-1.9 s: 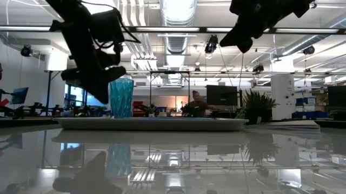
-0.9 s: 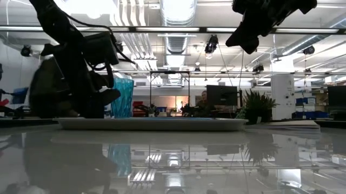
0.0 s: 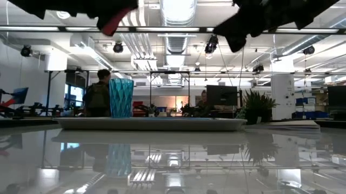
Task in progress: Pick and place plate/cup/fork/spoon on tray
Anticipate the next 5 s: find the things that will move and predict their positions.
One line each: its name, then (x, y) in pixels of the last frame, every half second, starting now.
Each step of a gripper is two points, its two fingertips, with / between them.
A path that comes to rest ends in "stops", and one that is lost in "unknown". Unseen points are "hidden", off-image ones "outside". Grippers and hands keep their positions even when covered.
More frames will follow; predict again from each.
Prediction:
red plastic utensil: (120, 18) (124, 2) (130, 5) (130, 5) (137, 7) (145, 8) (141, 23) (116, 69) (102, 104) hidden hidden
robot's left gripper: (136, 9)/(136, 8) outside outside outside outside (120, 22)/(116, 16) (100, 31)/(100, 28) (95, 25)/(95, 22) (95, 25)/(95, 22) (95, 28)/(95, 25) (95, 30)/(95, 28)
robot's right gripper: (214, 32)/(214, 32) outside outside outside outside outside (143, 15)/(144, 17) (127, 58)/(128, 60) (107, 97)/(108, 98) (111, 102)/(114, 105) (107, 91)/(116, 98)

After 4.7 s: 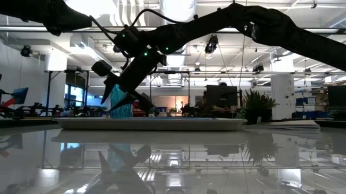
robot's left gripper: (95, 28)/(95, 25) (98, 36)/(98, 34) (109, 78)/(109, 78) (103, 114)/(103, 114) (113, 109)/(113, 109) (110, 121)/(110, 121) (102, 118)/(102, 118) (101, 111)/(101, 111) (109, 77)/(109, 77) (103, 49)/(103, 49) (99, 45)/(99, 45)
robot's right gripper: (110, 101)/(117, 106) (112, 81)/(118, 85) (131, 62)/(132, 62) (148, 35)/(148, 35) (172, 13)/(172, 13) outside outside outside (239, 5)/(239, 5) (250, 33)/(250, 33) (267, 33)/(267, 33)

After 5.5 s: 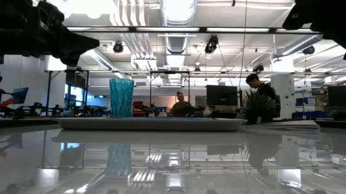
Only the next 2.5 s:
robot's left gripper: (99, 48)/(99, 48) (101, 57)/(101, 57) (101, 68)/(101, 68) (100, 81)/(100, 81) (98, 92)/(98, 92) (97, 99)/(97, 99)
robot's right gripper: (288, 6)/(288, 7) outside outside (320, 1)/(319, 1) stops

